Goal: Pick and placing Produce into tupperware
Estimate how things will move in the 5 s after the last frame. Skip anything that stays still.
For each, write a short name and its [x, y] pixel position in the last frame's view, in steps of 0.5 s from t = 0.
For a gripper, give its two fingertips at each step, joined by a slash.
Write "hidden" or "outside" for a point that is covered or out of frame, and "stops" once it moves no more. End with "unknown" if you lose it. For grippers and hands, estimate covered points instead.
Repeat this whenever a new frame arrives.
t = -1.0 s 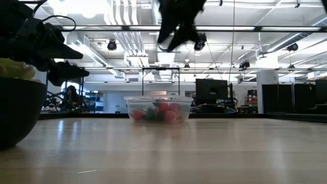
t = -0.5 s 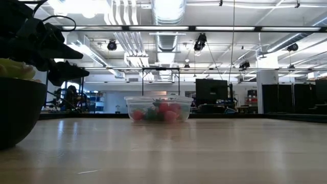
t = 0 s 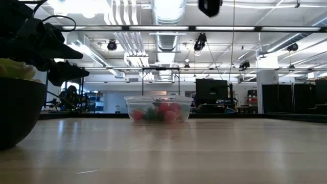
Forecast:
robot's right gripper: outside outside/[231, 5] [244, 28]/[244, 42] [254, 30]/[252, 44] [255, 45]/[253, 59] [254, 48]/[252, 59] [253, 54]/[251, 64] stops

